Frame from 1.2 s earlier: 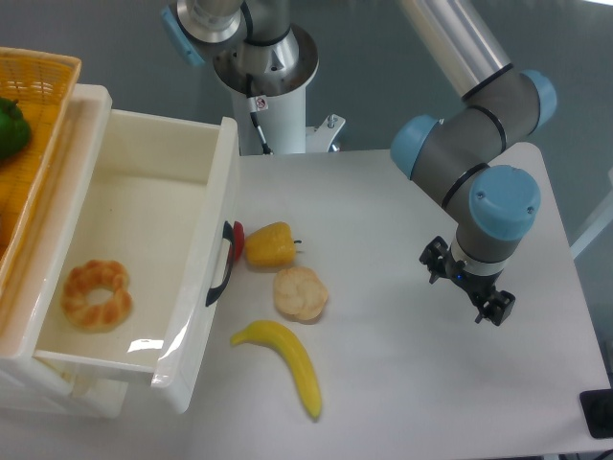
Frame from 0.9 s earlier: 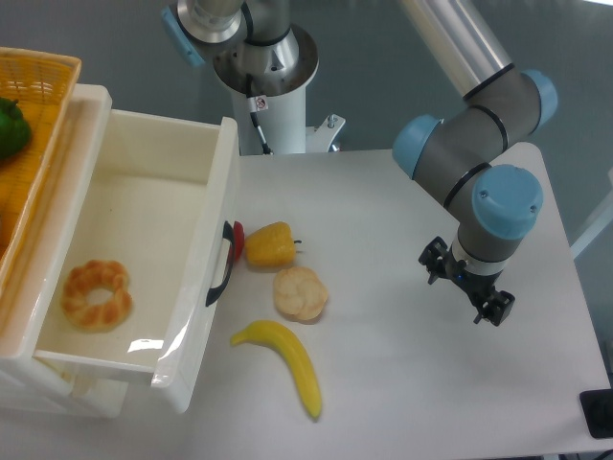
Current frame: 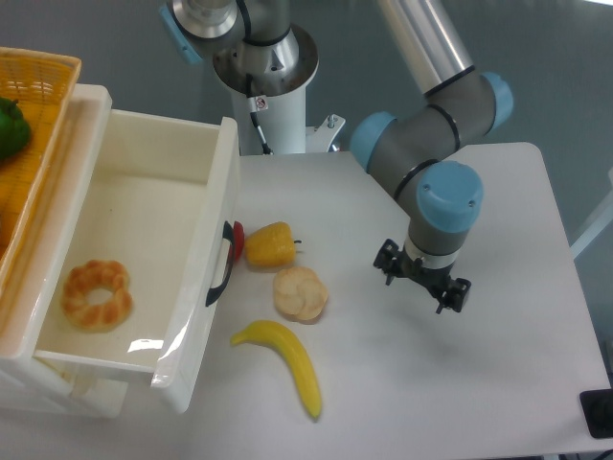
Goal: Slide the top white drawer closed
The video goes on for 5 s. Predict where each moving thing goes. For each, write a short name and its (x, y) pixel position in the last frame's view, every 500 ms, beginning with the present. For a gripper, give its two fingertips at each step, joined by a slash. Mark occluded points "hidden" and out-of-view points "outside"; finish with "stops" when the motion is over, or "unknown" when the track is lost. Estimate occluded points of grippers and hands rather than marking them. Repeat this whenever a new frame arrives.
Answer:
white drawer with black handle: (133, 255) (133, 255) (133, 255) (133, 255) (133, 255) (133, 255) (131, 255) (120, 252) (108, 249) (89, 246) (69, 243)
ring-shaped bread: (97, 295) (97, 295) (97, 295) (97, 295) (97, 295) (97, 295) (94, 295) (84, 293) (76, 292) hidden hidden
gripper: (438, 306)/(393, 279) (372, 318)/(339, 304) (306, 302)/(300, 299) (269, 264)/(268, 263) (248, 264)/(248, 264) (241, 264)/(241, 264) (234, 264)/(234, 264) (221, 261)/(221, 261) (211, 257)/(211, 257) (196, 258)/(196, 258) (177, 256)/(177, 256)

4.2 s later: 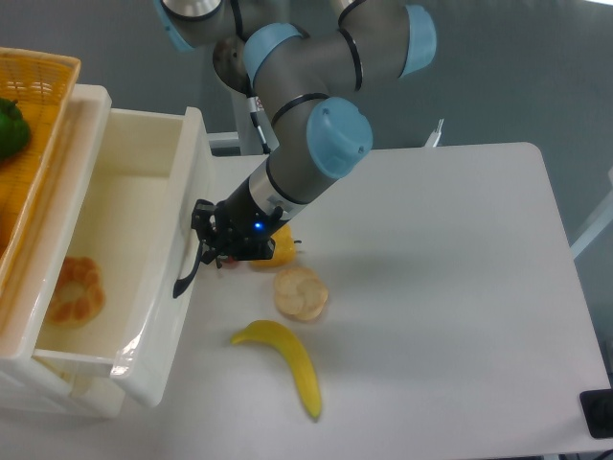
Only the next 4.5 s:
white drawer with black handle: (102, 248) (82, 245) (62, 242) (44, 240) (33, 239) stops
gripper: (204, 258)/(204, 258) (189, 257)/(189, 257) (168, 254)/(168, 254) (140, 252)/(140, 252) (132, 255)/(132, 255) (128, 254)/(128, 254) (182, 276)/(179, 275) (337, 304)/(314, 297) (434, 306)/(378, 291) (507, 312)/(459, 277)

